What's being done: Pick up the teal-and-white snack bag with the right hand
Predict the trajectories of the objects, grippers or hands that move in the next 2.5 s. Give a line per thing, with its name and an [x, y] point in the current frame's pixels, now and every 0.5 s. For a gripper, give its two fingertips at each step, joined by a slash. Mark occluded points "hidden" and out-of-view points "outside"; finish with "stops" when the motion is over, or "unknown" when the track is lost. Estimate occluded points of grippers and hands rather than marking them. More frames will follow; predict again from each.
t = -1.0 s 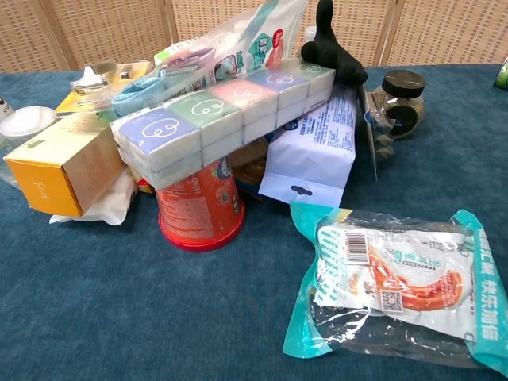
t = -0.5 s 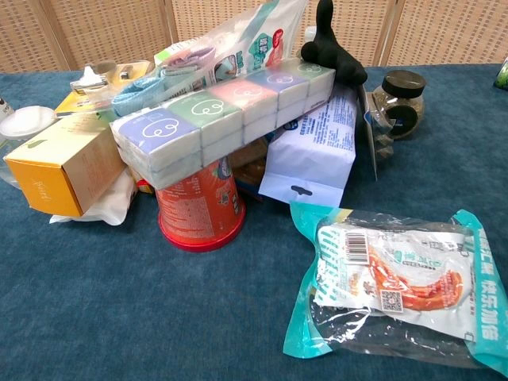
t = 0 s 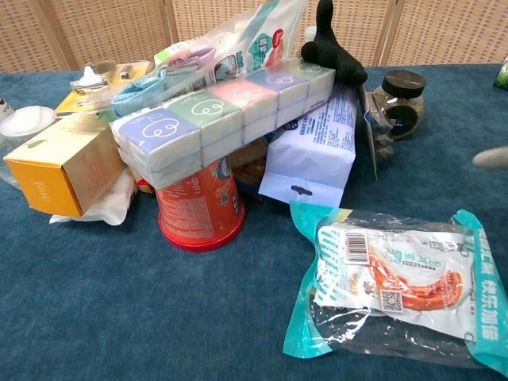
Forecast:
teal-and-white snack bag: [402, 285] [402, 285] [401, 286] [401, 279] [420, 223] [444, 121]
right gripper: [474, 160]/[506, 283] [407, 205]/[497, 332] [389, 220]/[465, 333] [393, 234]/[451, 323] [427, 184]/[466, 266] [470, 82]/[502, 170]

